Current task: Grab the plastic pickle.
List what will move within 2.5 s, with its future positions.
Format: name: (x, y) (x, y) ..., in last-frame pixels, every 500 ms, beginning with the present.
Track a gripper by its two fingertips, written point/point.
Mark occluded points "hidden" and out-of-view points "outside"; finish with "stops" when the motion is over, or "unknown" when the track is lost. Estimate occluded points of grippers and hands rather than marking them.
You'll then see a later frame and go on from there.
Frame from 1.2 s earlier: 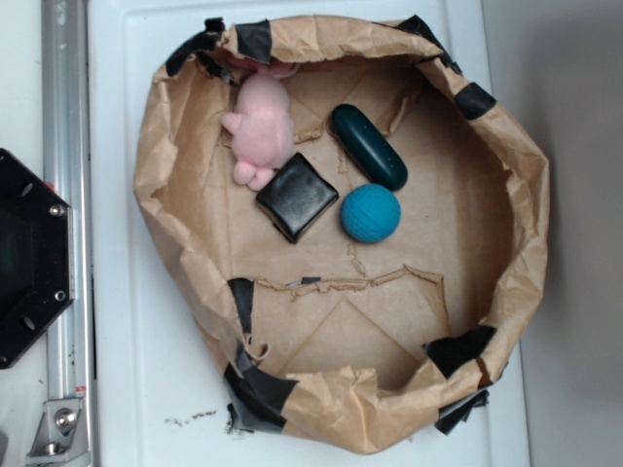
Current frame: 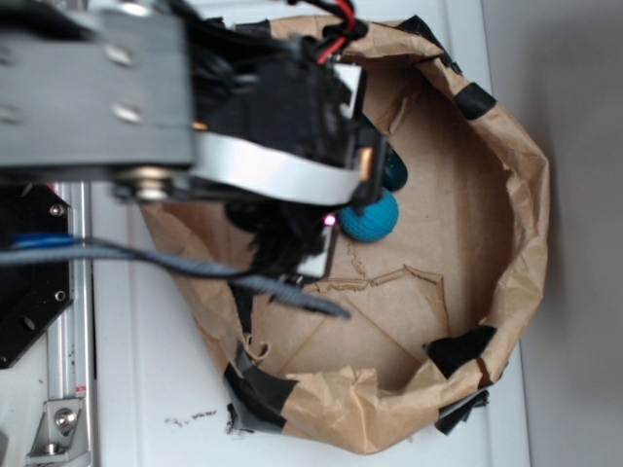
black square pouch: hidden (297, 197) (297, 197) (298, 201) (287, 204) (276, 205)
robot gripper: (315, 261)/(348, 90) (332, 239)/(359, 78) (340, 219)/(368, 77) (338, 204)/(384, 81) (339, 200)/(393, 91) (341, 197)/(399, 99)

